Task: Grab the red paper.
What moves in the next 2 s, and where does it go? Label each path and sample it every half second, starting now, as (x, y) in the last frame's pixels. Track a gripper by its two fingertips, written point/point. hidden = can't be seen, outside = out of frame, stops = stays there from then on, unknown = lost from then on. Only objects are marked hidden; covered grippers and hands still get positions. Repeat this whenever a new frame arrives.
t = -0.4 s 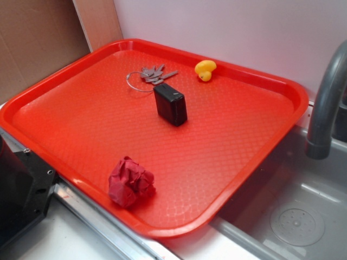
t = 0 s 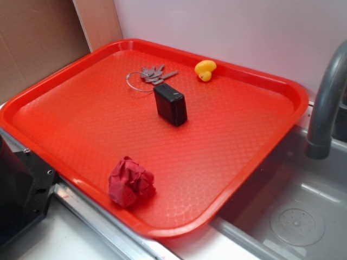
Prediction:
crumpled red paper: (131, 182) (131, 182) (131, 182) (123, 171) (77, 92)
robot's right gripper: outside (55, 93)/(83, 106) (111, 155)/(138, 176) (134, 190)/(154, 213) (100, 130)/(116, 146)

